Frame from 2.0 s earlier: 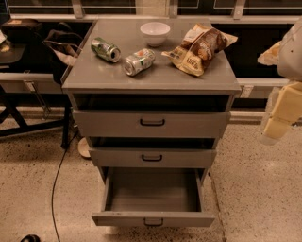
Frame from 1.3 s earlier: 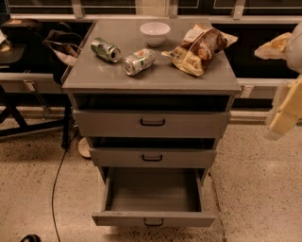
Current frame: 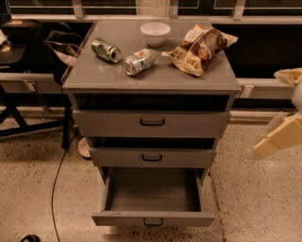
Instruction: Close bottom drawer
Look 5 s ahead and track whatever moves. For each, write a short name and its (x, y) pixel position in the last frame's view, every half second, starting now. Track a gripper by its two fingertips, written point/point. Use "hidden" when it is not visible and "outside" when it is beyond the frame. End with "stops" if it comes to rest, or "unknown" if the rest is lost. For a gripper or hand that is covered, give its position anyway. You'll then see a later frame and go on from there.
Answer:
robot gripper with yellow fingers: (275, 75)/(250, 156) (270, 84)/(247, 163) (266, 93)/(245, 171) (261, 102)/(243, 179) (254, 118)/(241, 192) (248, 135)/(237, 204) (245, 145)/(233, 211) (242, 155)/(229, 218) (237, 164)/(224, 226) (231, 173)/(218, 235) (226, 179)/(213, 238)

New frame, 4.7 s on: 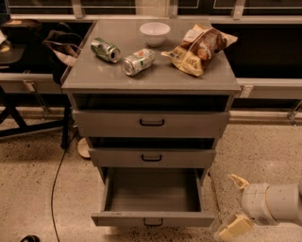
robot gripper with yellow fingers: (229, 175)/(217, 238) (224, 181)/(211, 238) (220, 187)/(207, 239) (216, 192)/(205, 239) (214, 195)/(203, 236) (205, 206)/(203, 219) (200, 208)/(200, 211) (197, 206)/(197, 209) (196, 208)/(196, 211) (195, 215)/(195, 218) (193, 219)/(193, 222)

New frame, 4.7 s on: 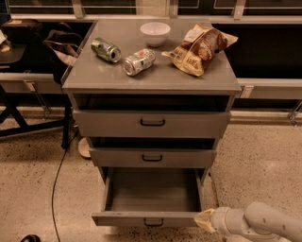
gray drawer with black handle: (153, 198) (153, 198) (153, 198) (153, 198) (153, 198) (153, 198) (153, 198) (153, 197) (153, 192) (153, 186) (153, 181)
robot gripper with yellow fingers: (194, 217)/(194, 220) (192, 220)/(192, 223) (191, 222)/(191, 225) (190, 223)/(190, 226) (189, 226)/(189, 229) (187, 228)/(187, 231) (184, 226)/(184, 229) (181, 223)/(181, 225) (180, 215)/(180, 218) (179, 206)/(179, 209) (177, 196)/(177, 199)

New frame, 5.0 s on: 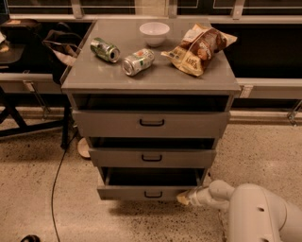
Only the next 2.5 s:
gray drawer with black handle: (153, 181) (153, 176) stops
robot gripper with yellow fingers: (177, 196)/(177, 199) (177, 192)/(178, 194) (182, 194)/(183, 197) (188, 198)/(187, 202) (188, 197)/(184, 203) (189, 197)/(181, 204)

